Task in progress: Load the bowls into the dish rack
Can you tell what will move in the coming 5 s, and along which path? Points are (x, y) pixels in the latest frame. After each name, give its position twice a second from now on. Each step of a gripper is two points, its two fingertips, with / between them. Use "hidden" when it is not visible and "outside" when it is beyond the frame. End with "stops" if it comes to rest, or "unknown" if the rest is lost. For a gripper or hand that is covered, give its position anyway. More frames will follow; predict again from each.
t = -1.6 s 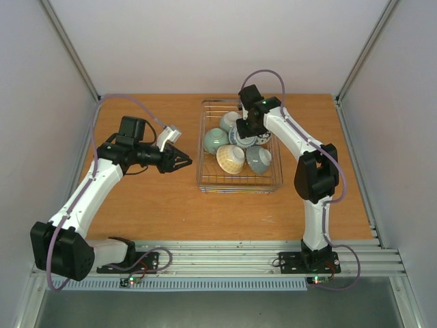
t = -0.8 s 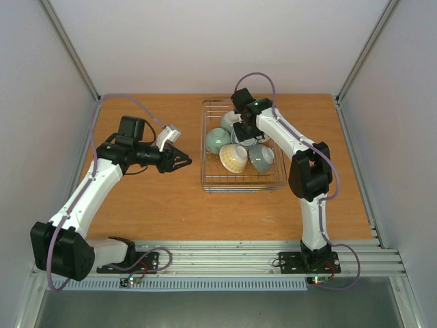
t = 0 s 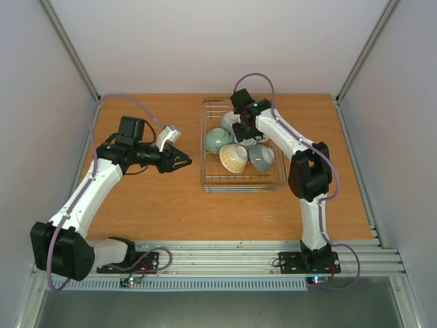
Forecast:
robot's right gripper: (234, 133)/(244, 125) (224, 130)/(233, 123) (219, 139)/(227, 132) (241, 116)/(244, 114) (252, 119)/(252, 119) (260, 124)/(260, 124) (261, 113)/(261, 113) (250, 111)/(250, 111) (239, 101)/(240, 101) (237, 108)/(237, 108) (231, 111)/(231, 110)

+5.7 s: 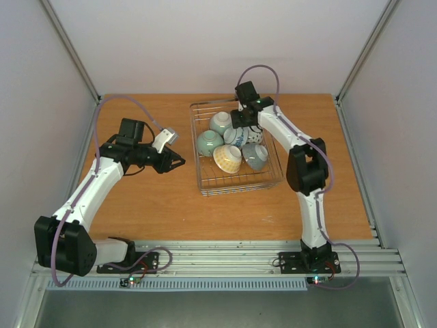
blue and white floral bowl: (236, 137) (236, 137) (236, 137) (236, 137) (236, 137) (236, 137) (238, 136) (242, 131) (244, 120) (223, 141) (216, 150)
robot's right gripper: (230, 117)/(241, 111) (234, 121)/(248, 114) (227, 128)/(243, 119) (226, 129)/(242, 120) (226, 127)/(241, 120) (227, 127)/(242, 120) (229, 125)/(244, 118) (233, 118)/(248, 110) (238, 109)/(255, 101) (215, 133)/(229, 122) (207, 143)/(220, 131)

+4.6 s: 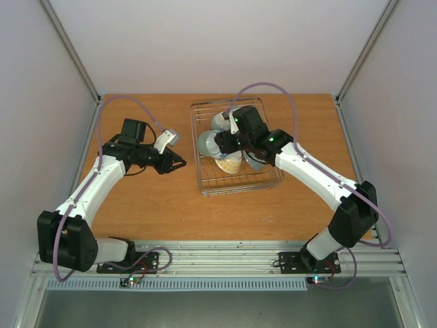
blue and white floral bowl: (220, 145) (215, 151) (211, 153) (208, 152) (208, 152) (209, 157) (210, 161) (209, 161) (207, 161) (206, 157) (207, 156)
robot's right gripper: (213, 136)/(227, 124) (206, 143)/(219, 131) (201, 145)/(214, 132) (197, 145)/(210, 132) (198, 147)/(210, 134) (198, 151)/(212, 138) (200, 154)/(213, 141) (199, 154)/(213, 142) (198, 154)/(211, 142) (196, 148)/(210, 136) (198, 146)/(214, 138)

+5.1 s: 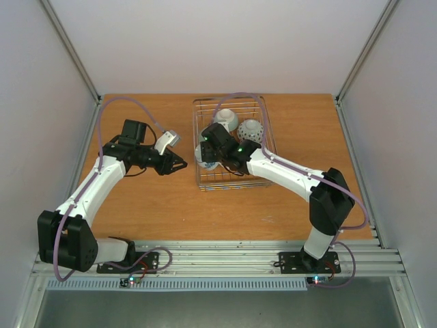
blue and white floral bowl: (208, 156) (211, 168) (213, 176) stops
robot's right gripper: (199, 145)/(215, 138) (213, 139)/(213, 139) (208, 142)/(216, 138) (212, 149)/(222, 141) (208, 166)/(216, 157) (201, 168)/(207, 158) (199, 164)/(200, 161) (199, 166)/(200, 161) (206, 162)/(207, 157) (206, 166)/(207, 159) (206, 169)/(206, 163)

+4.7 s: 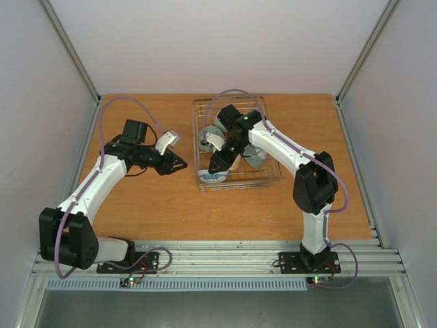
blue and white floral bowl: (213, 176) (213, 176) (214, 171) (211, 158) (209, 146) (207, 137) (207, 136) (206, 139) (206, 143) (205, 146) (208, 150)
robot's right gripper: (206, 168)/(206, 161) (204, 169)/(204, 165) (202, 167)/(202, 167) (210, 155)/(210, 154) (209, 135)/(209, 135) (215, 132)/(215, 131) (218, 128)/(218, 128) (213, 133)/(213, 133) (213, 134)/(213, 134) (212, 137)/(212, 137) (217, 141)/(217, 141)

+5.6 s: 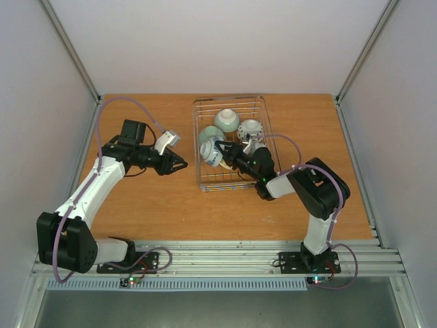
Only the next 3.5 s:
robot's right gripper: (215, 142)/(217, 142) (213, 141)/(219, 142) (214, 139)/(224, 138) (217, 147)/(229, 145) stops

